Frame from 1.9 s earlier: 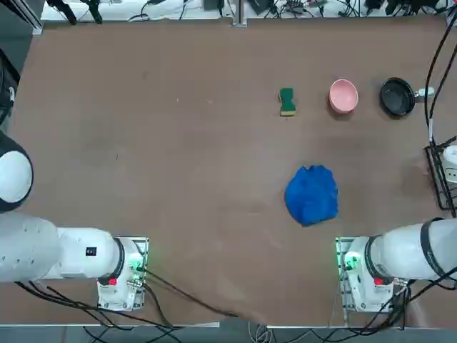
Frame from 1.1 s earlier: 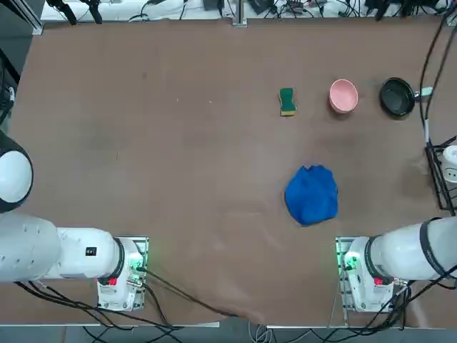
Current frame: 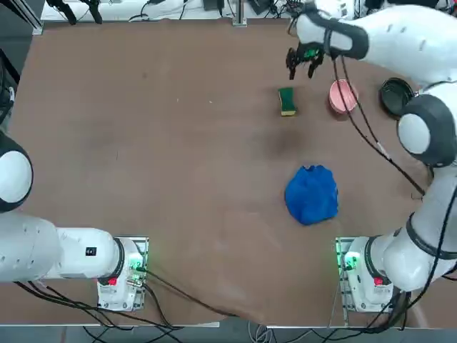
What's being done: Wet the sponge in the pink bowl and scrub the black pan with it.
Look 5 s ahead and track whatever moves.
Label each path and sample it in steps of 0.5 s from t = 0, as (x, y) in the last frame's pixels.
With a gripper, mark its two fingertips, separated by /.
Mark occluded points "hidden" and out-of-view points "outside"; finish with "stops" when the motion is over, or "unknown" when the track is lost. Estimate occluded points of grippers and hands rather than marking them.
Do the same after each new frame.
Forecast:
green and yellow sponge: (287, 101) (287, 101) (287, 101) (287, 101) (287, 101) (293, 96) (315, 78) (341, 79) (343, 96) stops
right gripper: (291, 79)/(310, 78) (282, 91)/(299, 90) (280, 101)/(297, 100) (282, 103)/(294, 102) (284, 104)/(291, 103) (290, 97)/(296, 97) (312, 79)/(318, 78) (338, 79)/(343, 80) (340, 96)/(346, 97) (342, 101)/(348, 102) (341, 99)/(346, 101)

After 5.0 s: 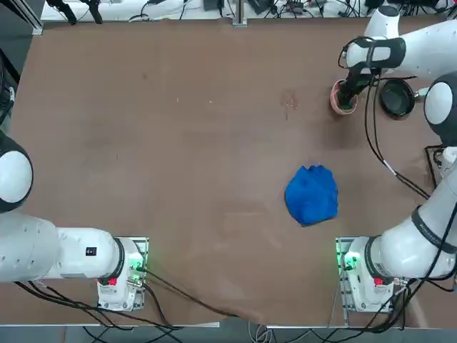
green and yellow sponge: (344, 99) (342, 97) (341, 96) (345, 93) (354, 90) (375, 89) (391, 89) (395, 91) (400, 92) (394, 96) (397, 101)
right gripper: (341, 99)/(346, 101) (338, 99)/(344, 100) (338, 97)/(344, 99) (342, 93)/(347, 95) (351, 89)/(356, 91) (373, 86)/(378, 89) (390, 85)/(395, 89) (394, 87)/(399, 91) (398, 89)/(403, 93) (393, 93)/(398, 96) (396, 97)/(401, 101)

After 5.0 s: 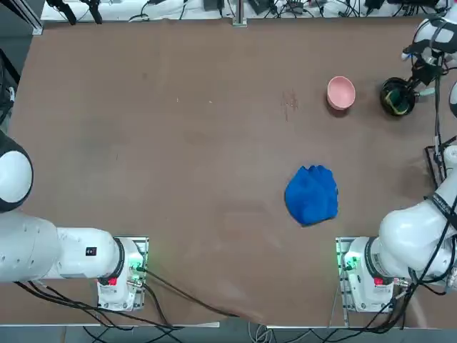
green and yellow sponge: (397, 101) (403, 96) (398, 96) (393, 96) (389, 95) (391, 94) (392, 93) (394, 91) (397, 91) (399, 91) (381, 87)
right gripper: (396, 97)/(401, 101) (403, 94)/(407, 98) (397, 94)/(401, 97) (391, 93)/(396, 96) (387, 92)/(392, 95) (388, 90)/(392, 93) (389, 88)/(393, 91) (391, 86)/(395, 90) (395, 86)/(399, 90) (398, 86)/(403, 90) (380, 83)/(385, 86)

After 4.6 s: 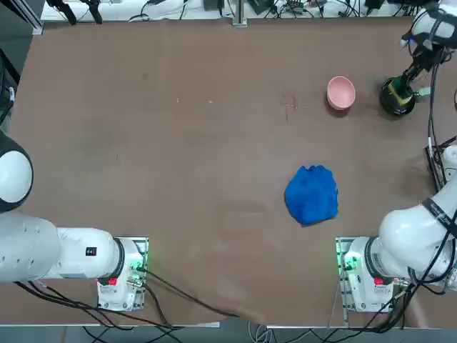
green and yellow sponge: (400, 91) (375, 85) (350, 80) (323, 80) (293, 98) (288, 105) (288, 107) stops
right gripper: (399, 86)/(404, 90) (373, 82)/(378, 84) (347, 78)/(353, 79) (320, 79)/(325, 79) (290, 98)/(296, 98) (284, 106)/(292, 105) (283, 106)/(294, 105) (281, 102)/(297, 101) (304, 74)/(323, 71) (334, 38)/(356, 33) (366, 23)/(389, 19)

